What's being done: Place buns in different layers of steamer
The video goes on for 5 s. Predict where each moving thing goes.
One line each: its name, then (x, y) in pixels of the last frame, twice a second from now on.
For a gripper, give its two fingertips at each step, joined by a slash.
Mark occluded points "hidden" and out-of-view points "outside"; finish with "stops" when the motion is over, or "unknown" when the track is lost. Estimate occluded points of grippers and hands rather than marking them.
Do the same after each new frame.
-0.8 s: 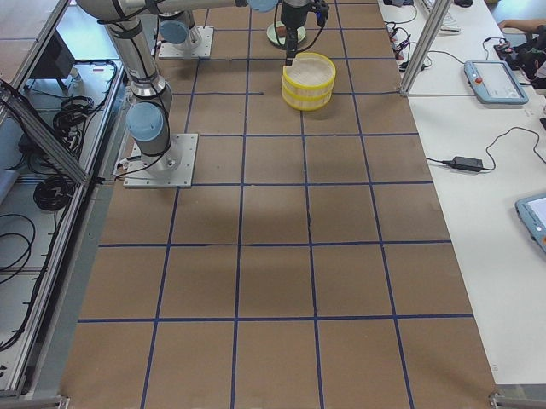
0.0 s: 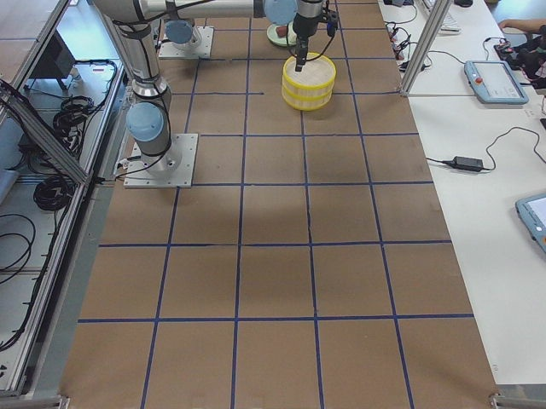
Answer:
yellow steamer layer: (308, 75) (308, 75) (308, 75) (305, 73) (297, 66) (299, 79) (302, 94) (305, 101) (308, 86) (309, 74) (309, 71)
black robot gripper: (298, 72)/(299, 66) (302, 80)/(304, 75) (306, 88)/(308, 84) (307, 91)/(308, 88) (300, 83)/(301, 80) (305, 96)/(305, 93) (310, 110)/(311, 107) (314, 118)/(315, 114) (313, 103)/(314, 100) (311, 90)/(312, 87) (310, 86)/(311, 83)

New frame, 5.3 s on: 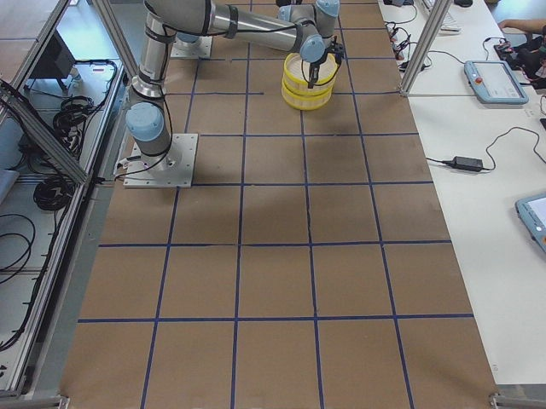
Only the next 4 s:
black robot gripper: (310, 89)/(311, 86) (309, 90)/(311, 87) (309, 92)/(310, 89) (306, 93)/(309, 88) (308, 91)/(310, 86) (307, 87)/(309, 82) (302, 79)/(304, 74) (297, 71)/(298, 66) (293, 66)/(295, 61)

